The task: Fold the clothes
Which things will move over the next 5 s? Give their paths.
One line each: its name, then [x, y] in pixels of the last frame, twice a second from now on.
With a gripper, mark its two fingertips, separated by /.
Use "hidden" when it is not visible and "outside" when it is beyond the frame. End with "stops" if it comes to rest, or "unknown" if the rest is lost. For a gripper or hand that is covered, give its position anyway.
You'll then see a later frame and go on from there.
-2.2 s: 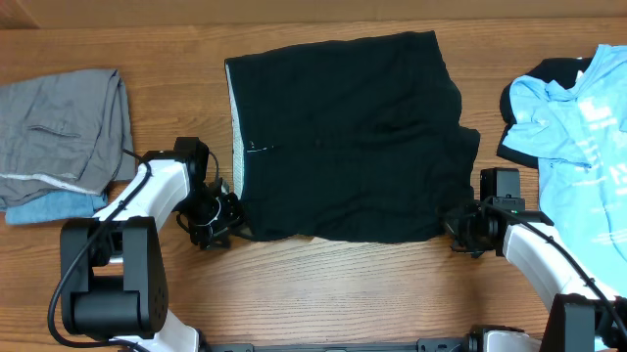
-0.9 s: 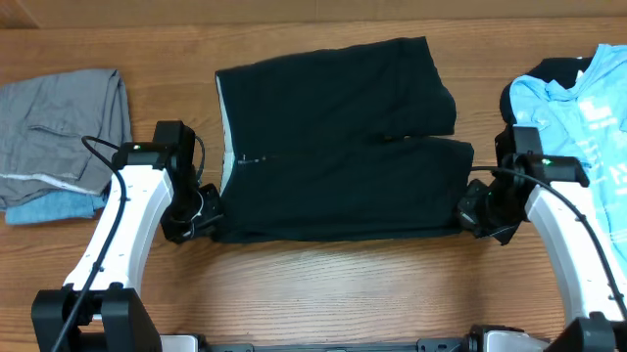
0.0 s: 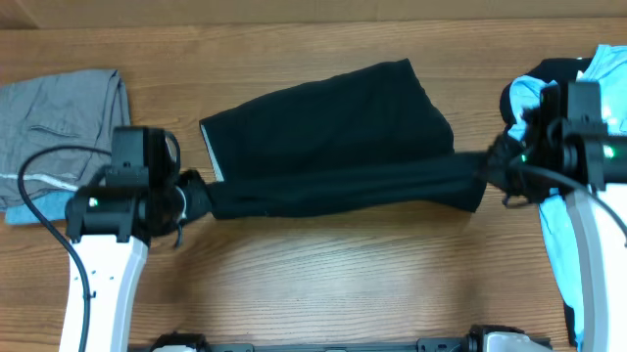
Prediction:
black shorts: [338, 149] [334, 131] [329, 131] [329, 127] [327, 126] [325, 126] [322, 124] stops
robot's left gripper: [199, 202]/[199, 202] [190, 137]/[190, 137] [185, 112]/[185, 112] [192, 116]/[192, 116] [159, 102]/[204, 85] [251, 103]/[251, 103] [260, 117]/[260, 117] [257, 118]/[258, 118] [258, 113]/[258, 113] [258, 110]/[258, 110] [244, 81]/[244, 81]
robot's right gripper: [485, 176]/[485, 176] [467, 105]/[468, 105] [436, 89]/[436, 89] [417, 74]/[417, 74] [394, 57]/[433, 69] [403, 81]/[403, 81] [356, 106]/[356, 106] [366, 69]/[366, 69] [394, 55]/[394, 55] [393, 66]/[393, 66] [407, 61]/[414, 63]

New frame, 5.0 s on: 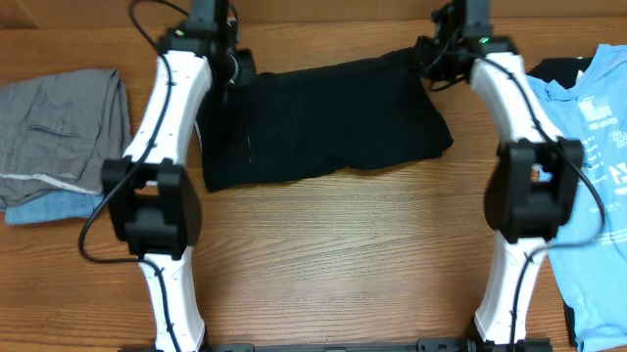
robot's left gripper: [244, 81]/[244, 81] [302, 122]/[302, 122] [324, 131]/[324, 131] [316, 145]/[316, 145] [315, 145]/[315, 145] [237, 122]/[246, 119] [190, 169]/[230, 147] [200, 186]/[237, 164] [223, 169]/[225, 168] [188, 129]/[228, 116] [216, 97]/[257, 86]
robot's right gripper: [407, 61]/[414, 63] [359, 124]/[359, 124] [353, 154]/[353, 154] [376, 154]/[376, 154] [442, 144]/[442, 144] [458, 119]/[461, 120] [417, 109]/[439, 109] [413, 129]/[433, 130] [425, 165]/[425, 165] [426, 176]/[426, 176] [413, 95]/[436, 102]

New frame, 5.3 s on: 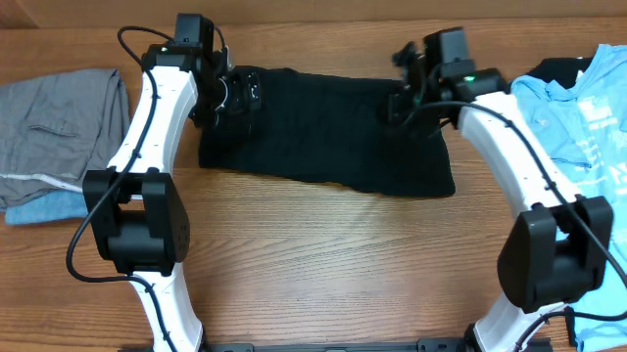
robot's left gripper: [223, 118]/[264, 105] [238, 121]/[270, 113] [229, 144]/[269, 138] [197, 170]/[240, 158] [219, 181]/[219, 181] [182, 180]/[208, 167] [193, 163]/[227, 148] [218, 161]/[218, 161] [218, 152]/[218, 152] [224, 149]/[224, 149] [216, 128]/[217, 128]
robot's right gripper: [375, 116]/[375, 116] [324, 159]/[324, 159] [329, 173]/[329, 173] [386, 151]/[397, 153] [421, 154]/[427, 156] [420, 153]/[427, 155] [419, 149]/[426, 150] [369, 128]/[369, 128] [327, 147]/[327, 147] [324, 181]/[324, 181] [315, 139]/[315, 139]

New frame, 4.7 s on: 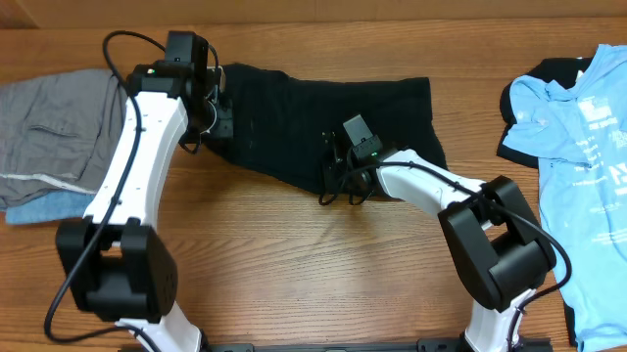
black shorts: [329, 131] [323, 133] [324, 133] [325, 134] [325, 134] [325, 134] [321, 132] [325, 130] [347, 131] [353, 129] [367, 131]
robot's left gripper: [220, 135]/[220, 135] [221, 128]/[223, 128] [222, 129]/[223, 129] [228, 130]/[230, 130] [228, 129]/[230, 129] [228, 131]/[230, 131] [222, 127]/[223, 127] [238, 104]/[239, 104] [307, 114]/[307, 114] [340, 120]/[340, 120] [364, 127]/[364, 127]
robot's right gripper: [326, 183]/[326, 183] [310, 130]/[310, 130] [304, 145]/[304, 145] [304, 121]/[304, 121] [293, 87]/[293, 87] [295, 102]/[295, 102] [305, 99]/[306, 99] [391, 110]/[391, 110] [412, 128]/[412, 128] [431, 136]/[431, 136] [446, 142]/[446, 142]

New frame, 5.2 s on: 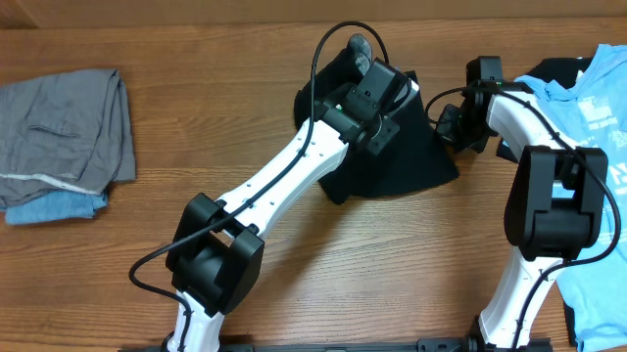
black shorts: [372, 131] [378, 132] [379, 133] [379, 133] [379, 133] [379, 133] [379, 133] [380, 133] [386, 136] [382, 146] [353, 160]
robot's left gripper: [376, 117]/[377, 118] [391, 114]/[394, 117] [396, 118]/[396, 119] [220, 106]/[265, 94] [209, 106]/[253, 91] stops
robot's right gripper: [445, 142]/[445, 142] [445, 143]/[445, 143] [446, 144]/[446, 144] [455, 106]/[469, 112] [413, 116]/[419, 115] [428, 122]/[448, 125] [426, 128]/[451, 136] [414, 127]/[430, 140] [440, 150]/[440, 150] [442, 172]/[442, 173] [389, 190]/[390, 191]

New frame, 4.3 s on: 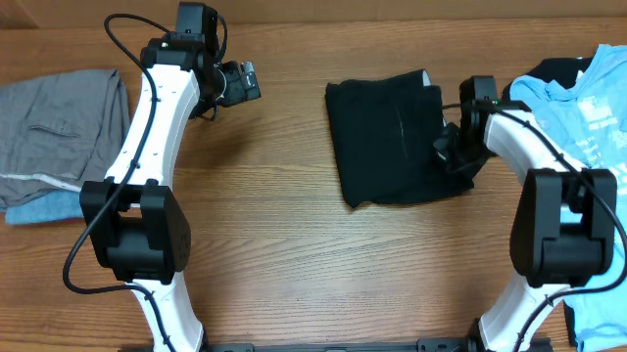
black shorts: [394, 141] [364, 155] [335, 168] [331, 176] [333, 182] stops
robot's right gripper: [443, 167]/[443, 167] [426, 181]/[426, 182] [372, 201]/[372, 201] [373, 216]/[396, 221] [389, 197]/[390, 197] [390, 221]/[390, 221] [388, 166]/[388, 166] [370, 150]/[370, 150] [391, 144]/[391, 144] [396, 196]/[396, 196] [408, 228]/[408, 228]

